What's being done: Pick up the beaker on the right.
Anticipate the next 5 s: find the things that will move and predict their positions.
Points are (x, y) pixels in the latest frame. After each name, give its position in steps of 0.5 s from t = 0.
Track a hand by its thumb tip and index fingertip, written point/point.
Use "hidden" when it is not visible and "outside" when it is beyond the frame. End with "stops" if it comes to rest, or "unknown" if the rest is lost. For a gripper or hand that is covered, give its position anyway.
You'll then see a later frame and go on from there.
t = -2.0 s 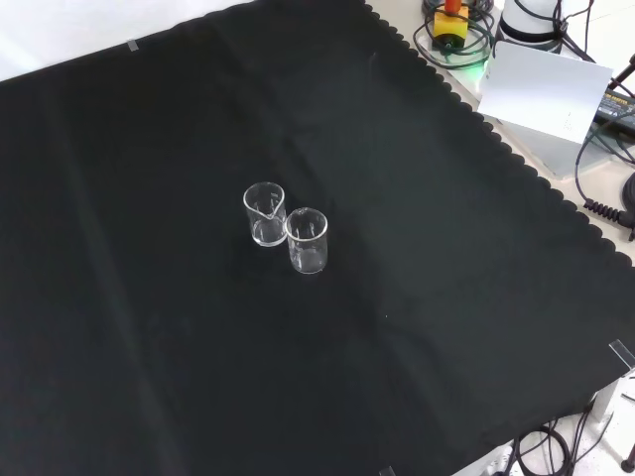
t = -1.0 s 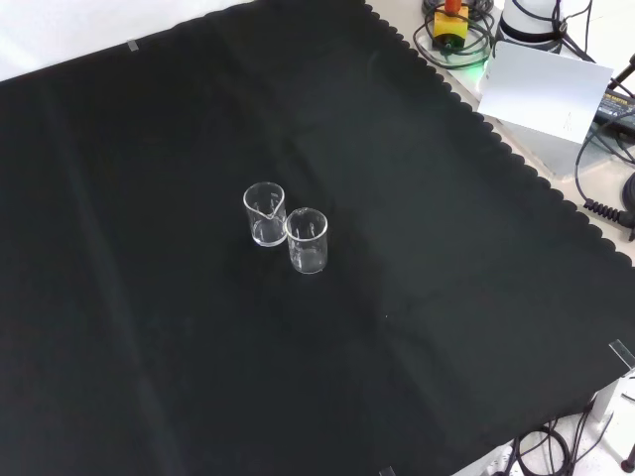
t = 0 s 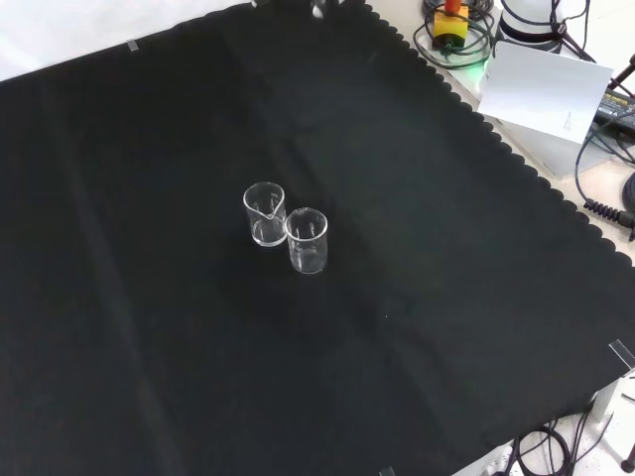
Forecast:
white robot hand: (317, 15)/(254, 4) (305, 73)/(240, 62) (307, 105)/(238, 96) (304, 132)/(232, 129) (298, 151)/(225, 152) (293, 164)/(220, 168) (291, 171)/(218, 177) (290, 177)/(218, 184) (292, 185)/(221, 196) (292, 192)/(222, 205) (292, 196)/(221, 210)

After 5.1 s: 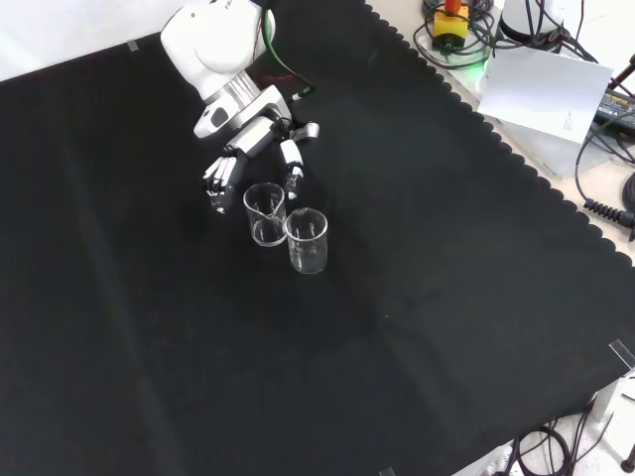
clear glass beaker with spout: (266, 214) (266, 214) (266, 214) (265, 215) (265, 215) (264, 216) (264, 216) (265, 217) (262, 210) (256, 190) (255, 164)
white robot hand: (292, 197)/(221, 211) (294, 201)/(225, 214) (293, 204)/(224, 218) (294, 208)/(227, 222) (293, 210)/(228, 224) (292, 211)/(228, 226) (292, 212)/(231, 228) (291, 213)/(237, 230) (288, 209)/(239, 222) (285, 192)/(235, 200) (285, 169)/(231, 174)

